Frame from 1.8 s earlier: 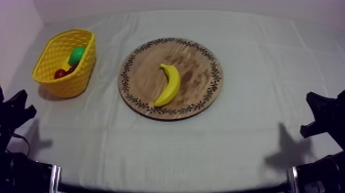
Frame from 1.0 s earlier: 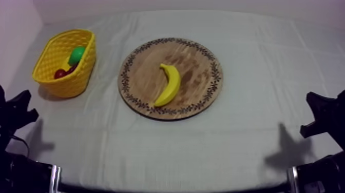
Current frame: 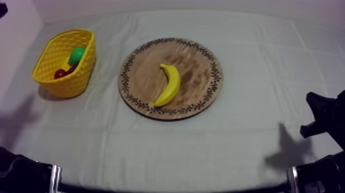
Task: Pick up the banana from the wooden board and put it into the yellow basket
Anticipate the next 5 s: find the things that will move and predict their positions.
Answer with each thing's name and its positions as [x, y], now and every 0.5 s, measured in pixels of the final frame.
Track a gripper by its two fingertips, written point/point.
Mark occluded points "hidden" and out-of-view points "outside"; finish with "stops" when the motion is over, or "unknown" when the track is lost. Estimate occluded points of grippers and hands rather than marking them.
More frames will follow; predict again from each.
robot's left gripper: [6, 13]/[6, 13] outside outside outside [157, 4]/[157, 4] [158, 8]/[175, 9] [149, 4]/[182, 5] [147, 40]/[178, 44] [148, 63]/[176, 65] [153, 73]/[179, 76] [156, 77]/[180, 81]

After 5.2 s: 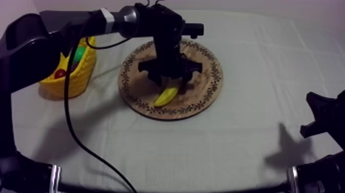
yellow banana: [171, 86] [171, 86] [169, 85] [158, 69] [107, 45] [58, 21] [50, 28] [53, 47] [56, 57] [59, 66] [61, 69]
robot's left gripper: [156, 78]/[180, 82] [159, 77]/[178, 81] [162, 78]/[174, 80] [155, 62]/[167, 64] [108, 36]/[121, 37] [57, 13]/[69, 12] [46, 19]/[57, 17] [54, 45]/[65, 44] [57, 54]/[67, 53] [50, 49]/[70, 47] [49, 42]/[67, 40]

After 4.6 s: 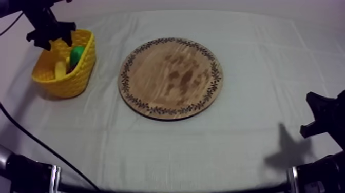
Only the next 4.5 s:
robot's left gripper: [48, 48]/[71, 46] [48, 36]/[62, 34] [37, 16]/[38, 16] [6, 9]/[6, 9] outside [5, 76]/[5, 76] [21, 91]/[21, 91] [25, 93]/[25, 93] stops

